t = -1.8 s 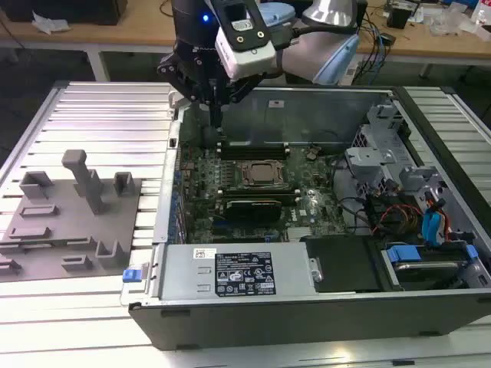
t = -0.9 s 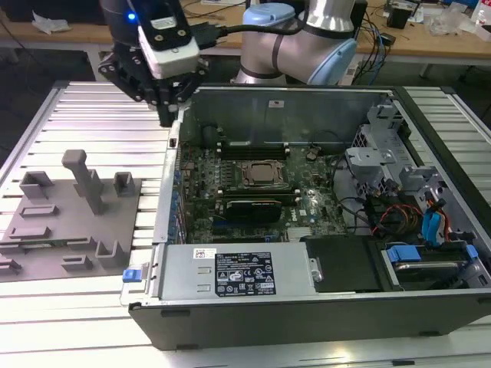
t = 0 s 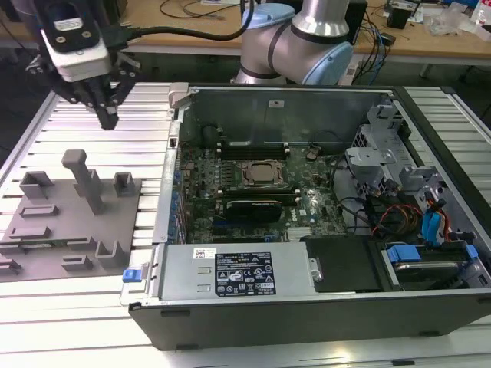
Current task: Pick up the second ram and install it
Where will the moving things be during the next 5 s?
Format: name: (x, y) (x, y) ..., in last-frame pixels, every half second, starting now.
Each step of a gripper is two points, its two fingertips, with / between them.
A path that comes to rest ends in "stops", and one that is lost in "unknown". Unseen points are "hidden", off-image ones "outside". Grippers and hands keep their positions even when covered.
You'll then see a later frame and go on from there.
black robot gripper: (106, 129)/(111, 128) (70, 135)/(75, 134) (41, 144)/(46, 142) (21, 155)/(26, 154) (5, 165)/(11, 164) stops

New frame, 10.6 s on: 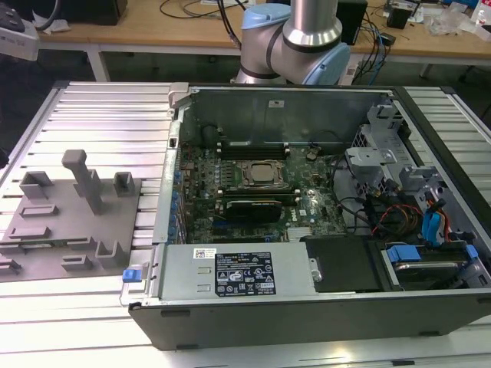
black robot gripper: (2, 166)/(5, 162) (2, 167)/(6, 160) (1, 170)/(7, 156) (2, 174)/(9, 159) (5, 179)/(11, 163) (7, 183)/(14, 167) (10, 186)/(17, 171) (13, 191)/(20, 176) (16, 196)/(22, 181) (19, 202)/(25, 187) (22, 208)/(28, 193)

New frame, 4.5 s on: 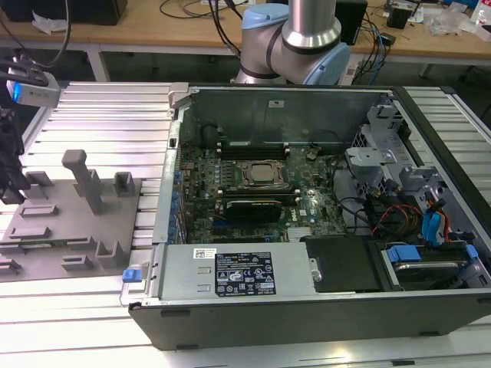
black robot gripper: (19, 202)/(25, 187) (22, 208)/(28, 193) (25, 216)/(31, 200) (27, 224)/(33, 209) (30, 230)/(36, 215) (33, 235)/(39, 221) (36, 240)/(41, 226) (39, 245)/(44, 231) (42, 250)/(47, 236) (44, 252)/(48, 238) (45, 250)/(47, 241)

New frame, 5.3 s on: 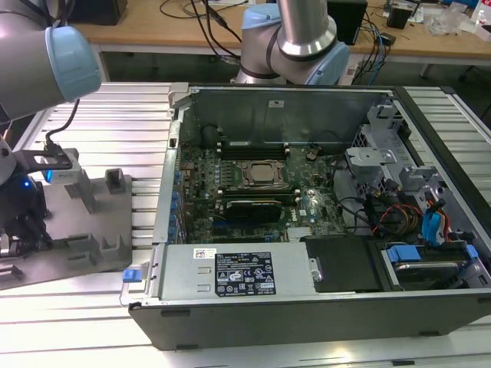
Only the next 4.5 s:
green RAM stick: (44, 245) (44, 245) (44, 246) (44, 246) (43, 245) (40, 241) (37, 236) (34, 232) (32, 228) (29, 223)
black robot gripper: (45, 248)/(47, 243) (45, 248)/(47, 243) (46, 248)/(47, 243) (46, 248)/(48, 243) (45, 247)/(46, 242) (42, 243)/(44, 238) (39, 239)/(40, 233) (35, 234)/(36, 229) (31, 229)/(33, 224) (28, 225)/(29, 219)

